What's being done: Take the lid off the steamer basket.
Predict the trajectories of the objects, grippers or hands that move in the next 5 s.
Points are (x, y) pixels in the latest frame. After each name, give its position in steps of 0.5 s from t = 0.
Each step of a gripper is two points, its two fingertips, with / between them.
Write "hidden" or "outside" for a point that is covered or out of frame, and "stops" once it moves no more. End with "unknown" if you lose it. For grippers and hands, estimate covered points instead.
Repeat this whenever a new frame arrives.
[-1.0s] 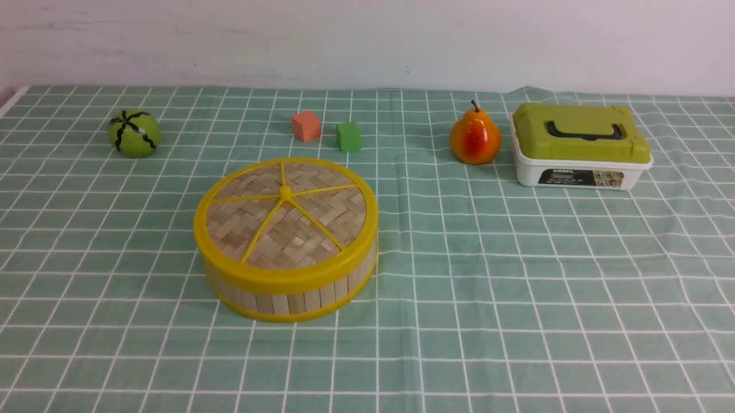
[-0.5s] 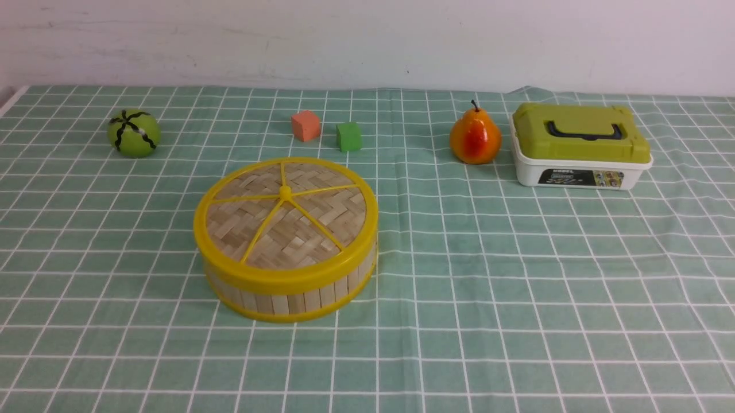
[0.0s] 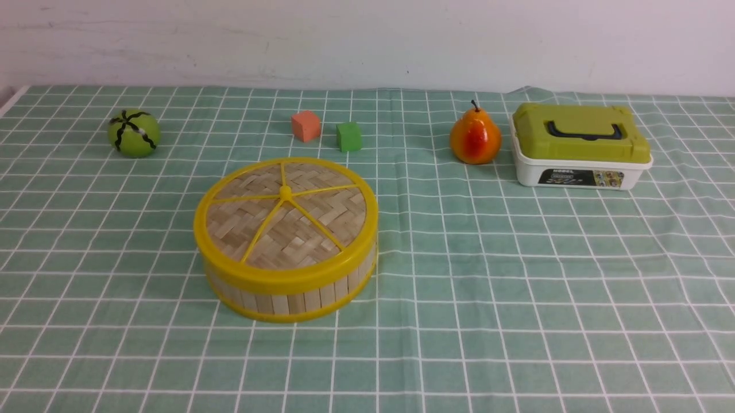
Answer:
robot's left gripper: outside outside outside outside outside (219, 197)/(219, 197) (323, 166)/(329, 166) (260, 158)/(290, 156) (263, 194)/(291, 194) (270, 190)/(297, 190) (274, 193)/(293, 193)

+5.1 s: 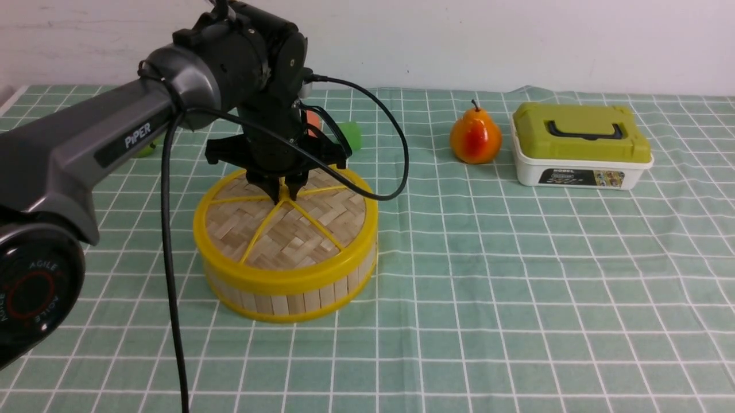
yellow-rimmed woven steamer lid: (286, 221) (281, 217) (208, 251) (134, 285) (106, 307) (131, 312) stops
bamboo steamer basket: (288, 243) (288, 243) (288, 243) (288, 243) (296, 240) (308, 235) stops
robot's left gripper: (276, 192)/(291, 192) (274, 185)/(285, 185) (192, 77)/(205, 77) (13, 239)/(29, 237) (97, 280)/(110, 277) (116, 285)/(139, 278) (40, 198)/(72, 191) outside outside outside outside

